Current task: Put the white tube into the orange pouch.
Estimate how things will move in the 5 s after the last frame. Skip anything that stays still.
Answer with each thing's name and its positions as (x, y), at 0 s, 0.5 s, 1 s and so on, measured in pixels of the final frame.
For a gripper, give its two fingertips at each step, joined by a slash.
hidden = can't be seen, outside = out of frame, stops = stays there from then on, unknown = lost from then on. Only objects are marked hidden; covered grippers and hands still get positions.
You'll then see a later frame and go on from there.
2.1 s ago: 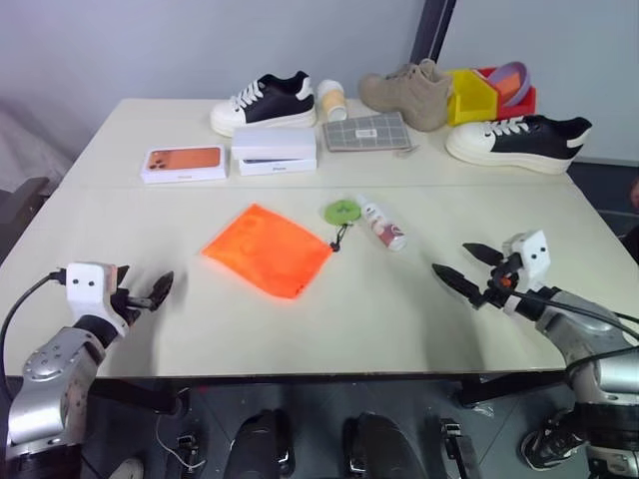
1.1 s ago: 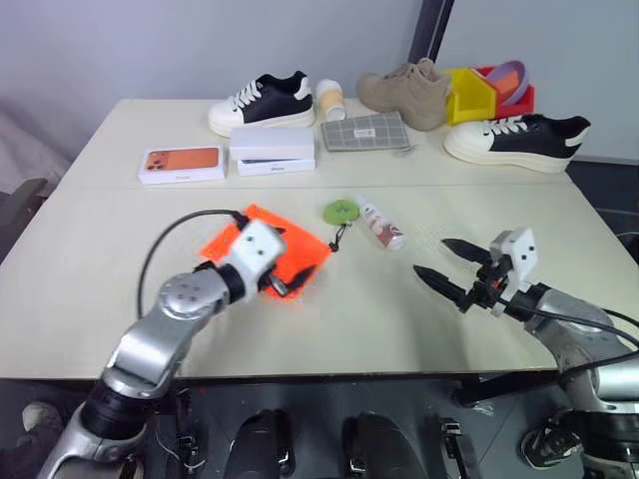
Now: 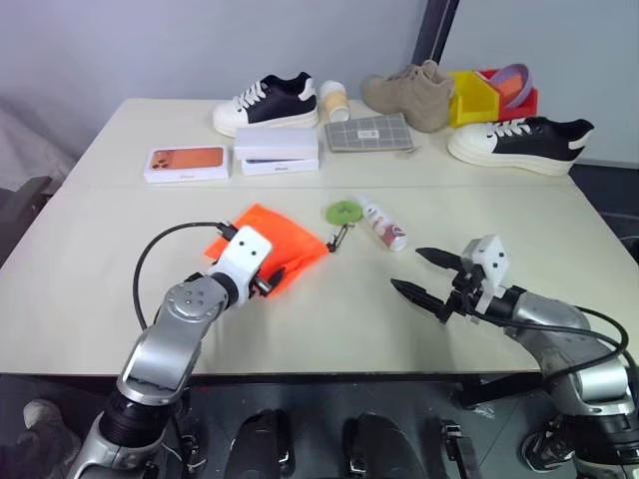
left gripper: (252, 245)/(285, 266) (262, 249)/(288, 265) (269, 252)/(297, 270) (276, 254)/(307, 274) (277, 256)/(298, 268) (278, 260)/(283, 263) (285, 260)/(291, 264) (288, 264)/(296, 270) (283, 260)/(287, 262) (268, 241)/(272, 242) (272, 240)/(276, 242)
right gripper: (390, 278)/(415, 249) (390, 278)/(415, 249) (390, 278)/(416, 249) (390, 277)/(416, 249) (389, 278)/(415, 249) (388, 278)/(414, 249) (387, 277)/(412, 249) (386, 278)/(412, 248) (383, 272)/(411, 245) (373, 239)/(403, 223) (379, 238)/(399, 230)

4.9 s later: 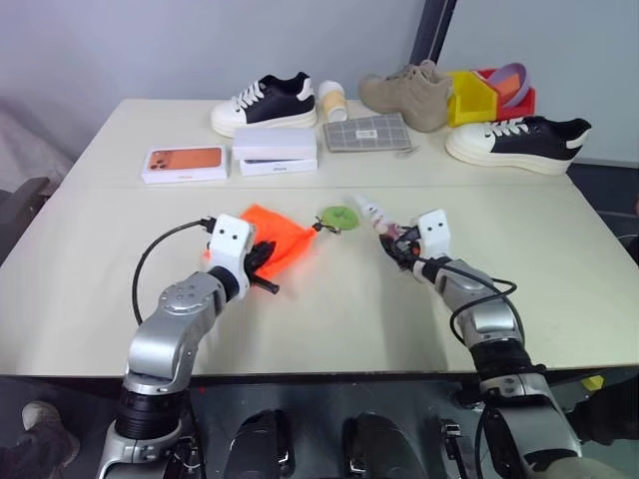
orange drawstring pouch: (260, 243) (259, 244) (260, 245) (265, 247) (270, 249) (269, 252) (264, 254) (259, 258) stops
white tube with pink label: (380, 222) (372, 236) (346, 253) (319, 254) (292, 255) hidden hidden hidden hidden hidden hidden
green ring charm: (339, 218) (338, 218) (338, 218) (339, 218) (339, 219) (339, 220) (336, 228) (331, 237) (332, 236) (345, 236) (371, 221)
left gripper: (272, 241)/(276, 242) (274, 240)/(278, 242) (284, 243)/(288, 246) (299, 251)/(302, 255) (313, 258)/(316, 263) (305, 266)/(307, 270) (284, 277)/(286, 281) (261, 280)/(272, 292) (250, 271)/(275, 294) (240, 264)/(265, 285) (273, 241)/(296, 270)
right gripper: (379, 235)/(399, 227) (378, 254)/(397, 242) (354, 272)/(371, 256) (328, 272)/(343, 258) (302, 272)/(315, 259) (287, 287)/(307, 260) (310, 286)/(332, 248) (324, 257)/(346, 230) (332, 235)/(349, 223) (349, 234)/(354, 228) (379, 220)/(382, 215)

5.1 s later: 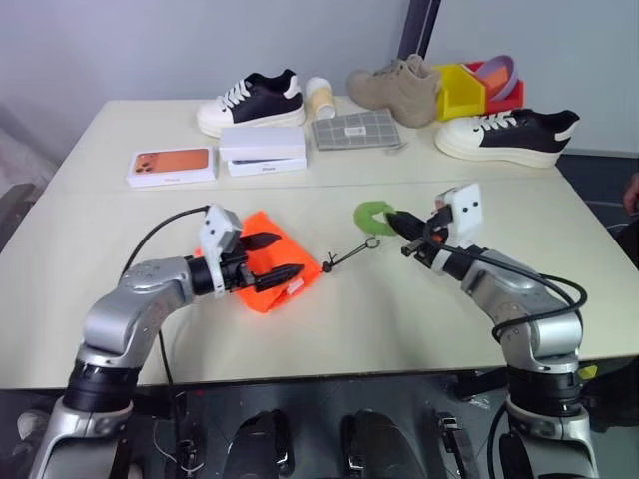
left gripper: (282, 236)/(305, 266) (323, 250)/(334, 285) (328, 255)/(336, 283) (333, 264)/(335, 274) (326, 253)/(337, 285) (328, 256)/(336, 283) (329, 259)/(335, 280) (329, 261)/(332, 278) (330, 263)/(332, 277) (332, 265)/(333, 276) (317, 269)/(319, 279)
right gripper: (385, 217)/(388, 212) (387, 217)/(390, 212) (387, 218)/(390, 213) (384, 218)/(387, 214) (383, 218)/(386, 214) (383, 216)/(386, 212) (383, 215)/(386, 211) (382, 213)/(385, 209) (384, 211)/(387, 207) (385, 209)/(388, 206) (396, 209)/(402, 204)

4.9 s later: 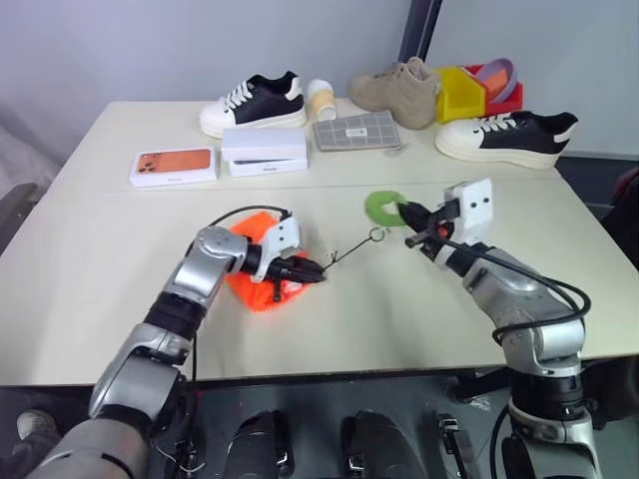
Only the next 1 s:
green ring charm: (387, 209) (367, 232) (347, 255)
left gripper: (324, 269)/(326, 278) (285, 265)/(294, 280) (246, 261)/(262, 282)
right gripper: (397, 206)/(400, 202) (393, 222)/(407, 215) (388, 239)/(414, 228)

